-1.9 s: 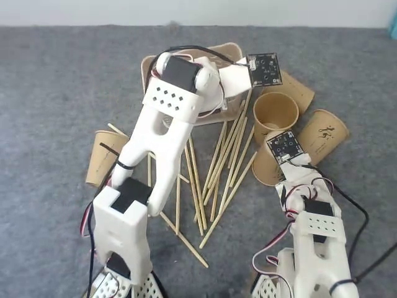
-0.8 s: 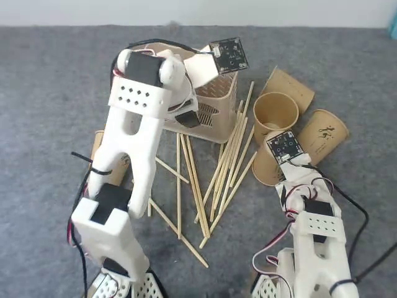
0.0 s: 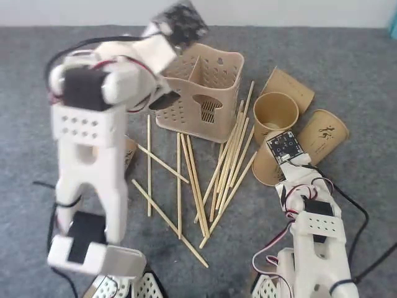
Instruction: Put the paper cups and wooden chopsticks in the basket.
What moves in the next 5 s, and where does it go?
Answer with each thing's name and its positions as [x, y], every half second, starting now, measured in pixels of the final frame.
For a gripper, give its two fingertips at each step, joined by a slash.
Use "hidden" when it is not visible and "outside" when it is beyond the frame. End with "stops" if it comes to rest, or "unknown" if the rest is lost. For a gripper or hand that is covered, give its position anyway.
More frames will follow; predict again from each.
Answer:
beige plastic basket: [192, 89] [192, 89] [192, 89] [192, 89] [191, 89] [190, 89] [180, 96] [166, 101] [173, 99] [180, 98] [180, 98]
wooden chopstick: [179, 186] [179, 186] [179, 186] [179, 186] [179, 186] [179, 186] [182, 198] [185, 204] stops
wooden chopstick: [193, 184] [193, 184] [193, 184] [193, 184] [193, 184] [193, 184] [197, 195] [195, 203] stops
left gripper: [127, 99]/[135, 110] [110, 133]/[118, 141] [92, 168]/[101, 171] [74, 202]/[84, 201] [75, 202]/[84, 201] [75, 202]/[84, 201] [76, 202]/[84, 202] stops
right gripper: [294, 194]/[301, 190] [289, 170]/[298, 167] [284, 147]/[294, 144] [279, 123]/[290, 121] [261, 107]/[273, 105] [244, 90]/[256, 89] [226, 84]/[237, 82] [212, 83]/[222, 81] [220, 81]/[233, 79] [228, 78]/[243, 78] [203, 82]/[218, 78]

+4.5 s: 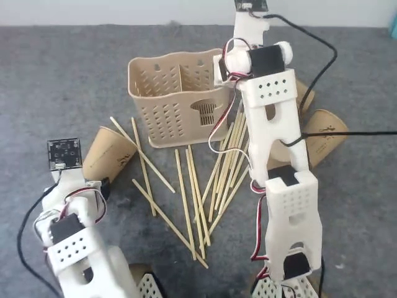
beige plastic basket: [180, 98] [180, 98] [173, 99] [172, 98] [174, 99] [176, 98] [180, 93] [189, 87] [188, 86] [174, 88] [174, 88]
right gripper: [228, 78]/[243, 78] [203, 82]/[218, 78] [187, 91]/[200, 85] [186, 86]/[199, 81] [182, 87]/[193, 83] [183, 92]/[190, 90] [194, 86]/[200, 84] [205, 81]/[212, 79] [210, 76]/[220, 74] [231, 78]/[247, 75] [273, 112]/[290, 109]

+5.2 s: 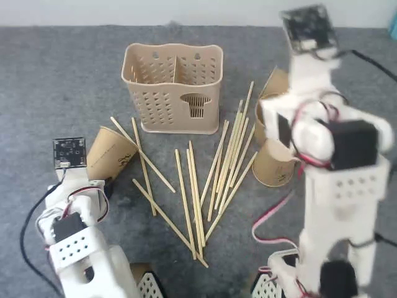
brown paper cup: [277, 120] [277, 120] [277, 120] [277, 120] [279, 106] [272, 66] [229, 41] [201, 49] [198, 63] [196, 73] [196, 73]
right gripper: [290, 125]/[307, 123] [301, 141]/[320, 139] [295, 131]/[314, 130] [292, 121]/[306, 120] [297, 107]/[302, 107] [294, 72]/[299, 73] [255, 51]/[260, 51] [226, 57]/[231, 57] [240, 72]/[250, 71] [273, 85]/[290, 84] [301, 132]/[318, 132]

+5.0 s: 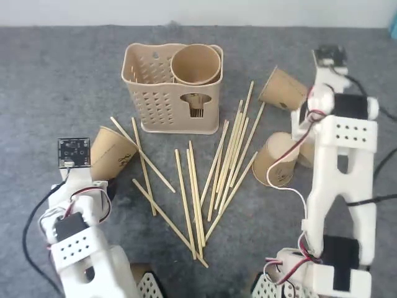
brown paper cup: [275, 160] [278, 159] [293, 173] [306, 186] [306, 188] [310, 185] [337, 196] [364, 217] [388, 236] [393, 234] [384, 225]
brown paper cup: [110, 156] [110, 156] [110, 156] [110, 156] [110, 156] [110, 156] [106, 156] [105, 156] [107, 158] [112, 166] [111, 166]
brown paper cup: [321, 138] [325, 140] hidden hidden [342, 147] stops
left gripper: [84, 202]/[92, 201] [84, 202]/[92, 201] [84, 202]/[92, 201] [84, 202]/[93, 201] [85, 202]/[94, 202] [85, 202]/[94, 202] [85, 202]/[94, 202] [85, 202]/[94, 202] [82, 200]/[91, 200] [76, 189]/[87, 189] [109, 167]/[124, 169]
right gripper: [301, 132]/[318, 132] [298, 151]/[315, 149] [309, 157]/[326, 156] [313, 163]/[329, 162] [285, 167]/[301, 164] [287, 172]/[297, 170] [322, 179]/[329, 178] [359, 200]/[365, 199] [389, 217]/[395, 217] [393, 209]/[396, 210] outside

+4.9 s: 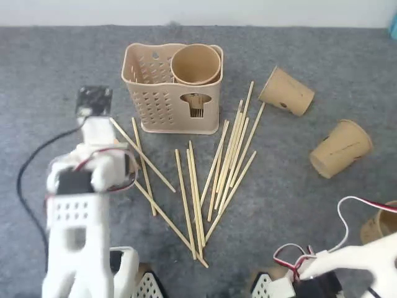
brown paper cup: [384, 225] [384, 225] [384, 225] [384, 225] [384, 225] [384, 225] [384, 225] [384, 225] [380, 212] [362, 171] [314, 107]
brown paper cup: [112, 166] [109, 163] [96, 168] [67, 190] [54, 204] [51, 204] [44, 203] stops
left gripper: [103, 171]/[118, 172] [121, 159]/[134, 161] [106, 163]/[114, 163] [72, 183]/[80, 182] [57, 198]/[65, 197] [55, 200]/[64, 201] [55, 205]/[65, 206] [57, 210]/[66, 211] [61, 210]/[68, 210] stops
right gripper: outside outside outside outside outside outside outside outside outside [381, 179]/[385, 181] [337, 120]/[342, 121]

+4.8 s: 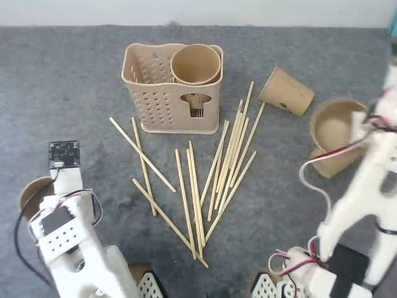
brown paper cup: [341, 129] [275, 75] [221, 59] [204, 60] [201, 61] [198, 64] [196, 66] stops
brown paper cup: [43, 201] [40, 204] [39, 204] [39, 204] [39, 204] [39, 204] [39, 204] [40, 202] [26, 181] [50, 129] [109, 67]
left gripper: [63, 207]/[68, 207] [60, 209]/[65, 208] [60, 209]/[65, 208] [60, 209]/[65, 208] [60, 209]/[65, 208] [60, 209]/[65, 208] [60, 209]/[65, 208] [61, 207]/[66, 207] [50, 189]/[55, 189] [71, 138]/[76, 138] [128, 85]/[133, 86]
right gripper: [362, 140]/[367, 142] [300, 89]/[305, 89] [247, 68]/[252, 67] [229, 67]/[234, 66] [223, 69]/[229, 68] [248, 92]/[259, 90] [273, 115]/[290, 112] [307, 181]/[323, 178] [313, 208]/[327, 206] [310, 212]/[323, 210] [309, 213]/[322, 211]

